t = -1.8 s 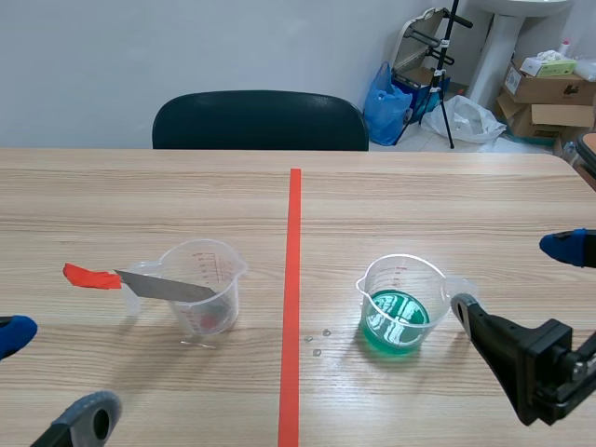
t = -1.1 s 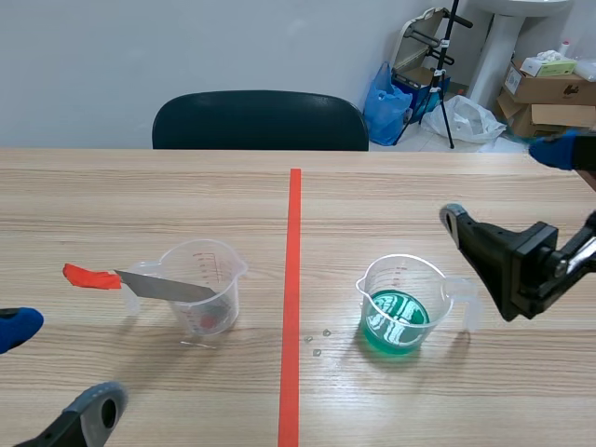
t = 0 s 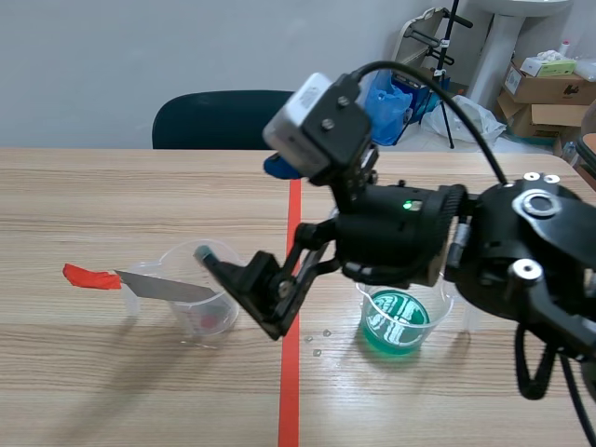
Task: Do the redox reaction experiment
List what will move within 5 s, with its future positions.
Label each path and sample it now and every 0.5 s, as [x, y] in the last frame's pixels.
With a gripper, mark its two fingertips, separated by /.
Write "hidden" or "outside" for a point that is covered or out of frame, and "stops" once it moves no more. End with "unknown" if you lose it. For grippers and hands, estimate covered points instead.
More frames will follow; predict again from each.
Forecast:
metal strip with red tape tab: [146, 284] [146, 284] [146, 284] [146, 284] [148, 283] [156, 280] [165, 278] [175, 277] [174, 279] [189, 268] [187, 269]
robot's right gripper: [215, 243]/[278, 165] [123, 278]/[191, 193] [78, 307]/[145, 221] [87, 307]/[155, 228] [86, 280]/[160, 205] [112, 254]/[149, 216] [118, 241]/[148, 212] [149, 247]/[179, 219] [145, 251]/[183, 215] [159, 230]/[185, 204] [161, 227]/[162, 225]

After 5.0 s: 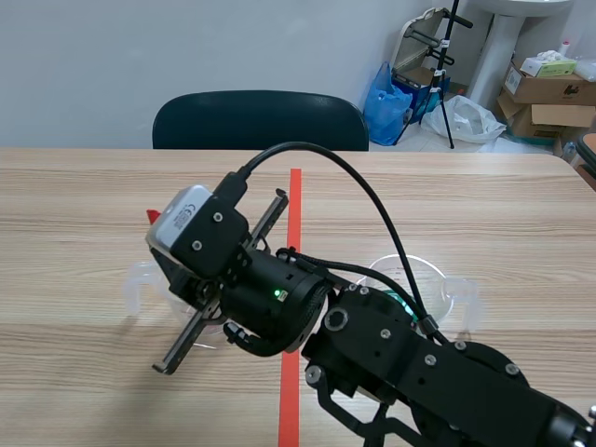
metal strip with red tape tab: [187, 269] [178, 241] [177, 220] [179, 194] [176, 171] [167, 166] stops
robot's right gripper: [161, 227]/[162, 225] [147, 187]/[148, 185] [148, 157]/[150, 154] [150, 107]/[152, 105] [152, 90]/[154, 88] [141, 86]/[143, 84] stops

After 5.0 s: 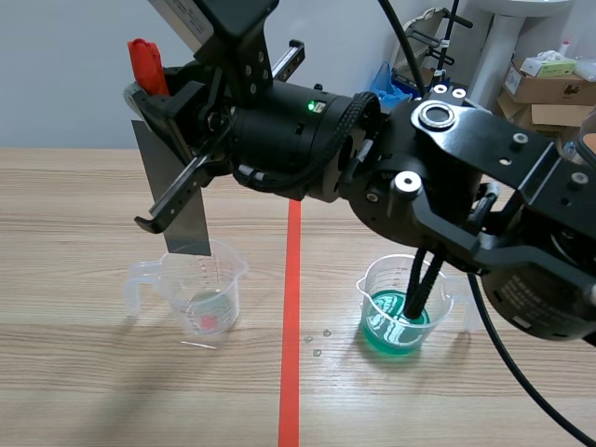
metal strip with red tape tab: [170, 162] [170, 162] [170, 162] [201, 142] [272, 148] [353, 160] [434, 173] [452, 174] [455, 172] stops
robot's right gripper: [141, 86]/[143, 84] [141, 86]/[143, 84] [141, 86]/[143, 84] [172, 76]/[174, 74] [285, 52]/[287, 50] [411, 61]/[413, 60] [453, 94]/[455, 93] [470, 92]/[472, 90] stops

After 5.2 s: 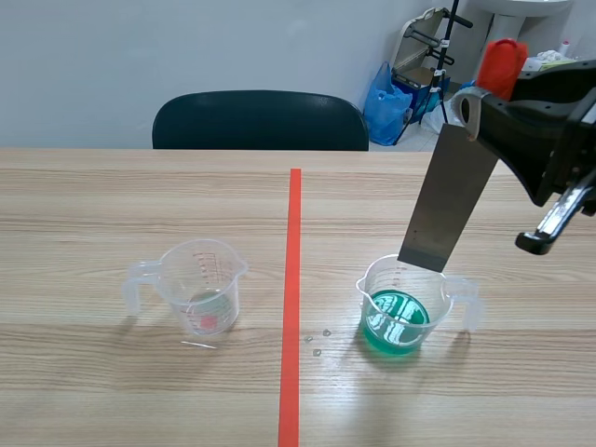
robot's left gripper: outside outside outside outside outside outside outside [107, 258]/[107, 258] [298, 203]/[298, 203] [373, 213]/[373, 213] [385, 206]/[385, 206]

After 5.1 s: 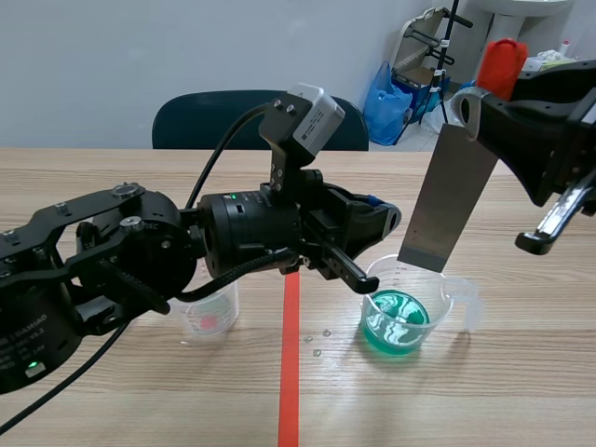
robot's left gripper: [385, 206]/[385, 206] [313, 234]/[313, 234] [80, 330]/[80, 330] outside outside outside stops

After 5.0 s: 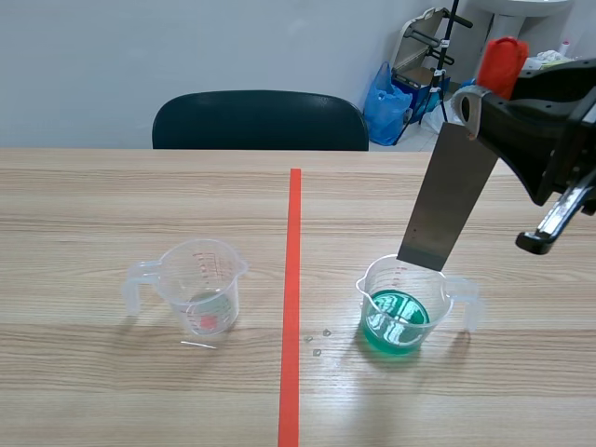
metal strip with red tape tab: [459, 169] [459, 169] [459, 169] [457, 172] [453, 179] [450, 185] [443, 206] [436, 230] [425, 246] [415, 263] [413, 266]
robot's right gripper: [470, 91]/[472, 89] [470, 91]/[472, 89] [470, 91]/[472, 89] [470, 91]/[472, 89] [469, 92]/[471, 90] [463, 103]/[465, 101] [462, 136]/[464, 134] [437, 176]/[439, 175] [414, 218]/[416, 217] stops

